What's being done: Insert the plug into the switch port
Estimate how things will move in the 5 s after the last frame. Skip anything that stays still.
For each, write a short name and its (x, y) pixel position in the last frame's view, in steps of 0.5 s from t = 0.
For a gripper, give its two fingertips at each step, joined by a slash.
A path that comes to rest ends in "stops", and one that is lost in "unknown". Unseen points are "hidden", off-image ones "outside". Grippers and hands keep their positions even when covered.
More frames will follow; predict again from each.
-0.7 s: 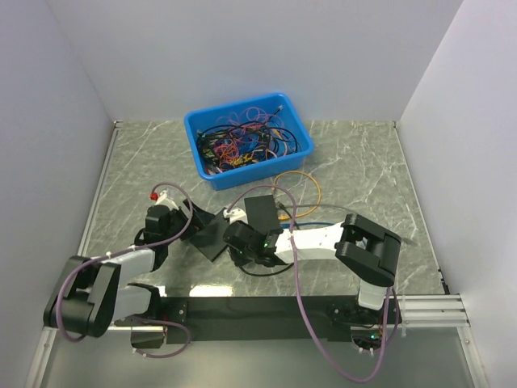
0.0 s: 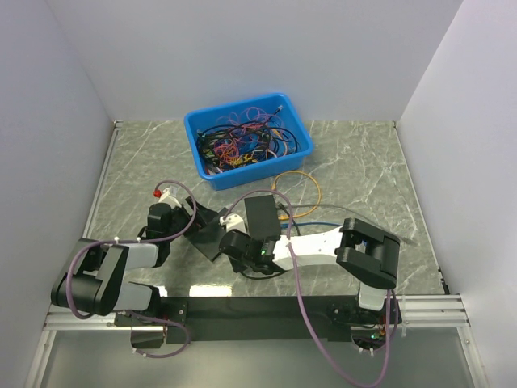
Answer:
robot's left gripper: (203, 221)/(217, 213) (203, 220)/(217, 213) (203, 220)/(217, 213) (203, 220)/(217, 213) (204, 220)/(218, 213) (204, 220)/(218, 213) (210, 217)/(223, 212) (215, 216)/(228, 213) (217, 218)/(231, 217) stops
robot's right gripper: (233, 261)/(234, 261) (234, 260)/(235, 260) (229, 258)/(230, 257) (229, 259)/(230, 258) (228, 255)/(229, 255) (230, 250)/(231, 250) (229, 253)/(230, 253) (231, 255)/(232, 254) stops

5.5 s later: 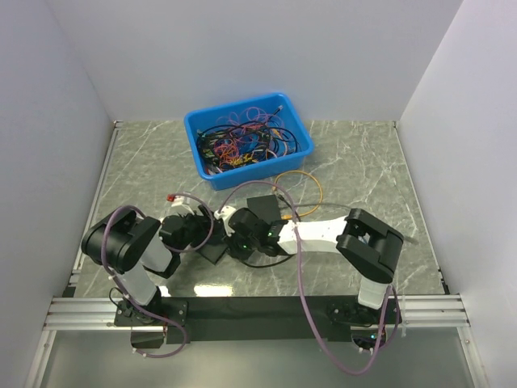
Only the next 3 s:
black network switch: (221, 237) (220, 234) (223, 235) (232, 243) stops
robot's left gripper: (214, 219)/(229, 217) (209, 217)/(224, 214) (204, 215)/(218, 210) (221, 229)/(235, 225) (199, 209)/(218, 203) (163, 195)/(184, 189) (135, 206)/(159, 192)
robot's right gripper: (231, 253)/(231, 252) (226, 249)/(227, 248) (216, 226)/(216, 226) (196, 187)/(198, 185) (246, 198)/(268, 188) (282, 214)/(305, 207) (281, 219)/(303, 211)

